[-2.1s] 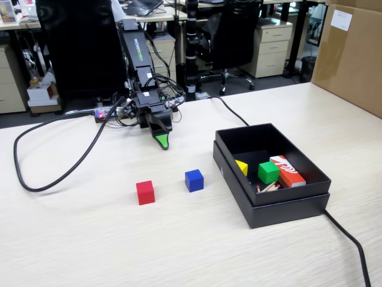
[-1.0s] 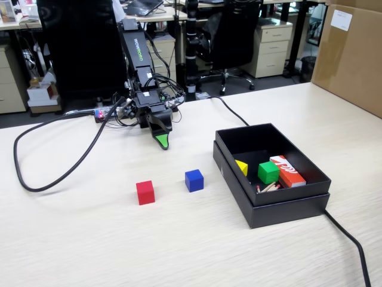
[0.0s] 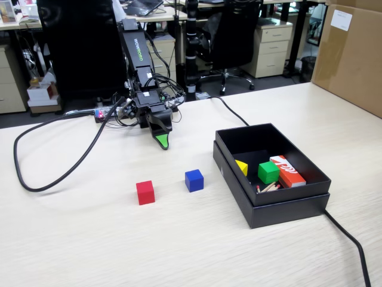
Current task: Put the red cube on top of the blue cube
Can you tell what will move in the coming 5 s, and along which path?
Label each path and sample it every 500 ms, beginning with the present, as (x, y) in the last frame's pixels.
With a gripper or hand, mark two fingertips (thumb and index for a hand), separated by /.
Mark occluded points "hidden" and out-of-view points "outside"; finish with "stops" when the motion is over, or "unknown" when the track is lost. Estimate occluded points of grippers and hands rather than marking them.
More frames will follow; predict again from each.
red cube: (145, 193) (145, 193) (145, 193) (145, 193) (145, 193) (145, 193) (145, 193) (145, 193) (145, 192) (145, 188) (150, 174)
black robot gripper: (165, 148)/(169, 132) (164, 148)/(168, 133) (161, 141)/(165, 129) (153, 132)/(156, 127) (143, 143)/(145, 145) (141, 171)/(141, 177) (140, 184)/(140, 194) (142, 190)/(143, 202) (144, 191)/(145, 204) (143, 191)/(143, 201) (148, 177)/(148, 186)

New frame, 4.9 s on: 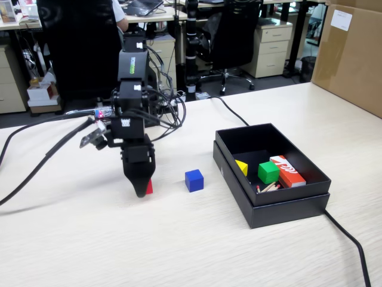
red cube: (143, 184) (176, 133) (191, 154) (193, 158) (194, 162) (195, 165) stops
black robot gripper: (141, 187)/(141, 197) (173, 139)/(176, 144) (187, 160)/(191, 166) (189, 163)/(193, 170) (191, 167)/(194, 174) (192, 170)/(195, 177) (192, 170)/(195, 177) (191, 170)/(195, 178) (191, 172)/(195, 179) (192, 173)/(197, 181) (184, 153)/(192, 159)

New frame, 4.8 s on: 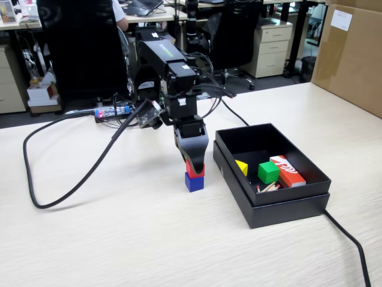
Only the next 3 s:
black robot gripper: (190, 164)/(199, 173) (176, 135)/(183, 138) (163, 129)/(170, 127) (158, 147)/(163, 138) (158, 149)/(162, 133) stops
human hand: outside outside outside (185, 94)/(179, 102) (250, 63)/(245, 70) outside outside

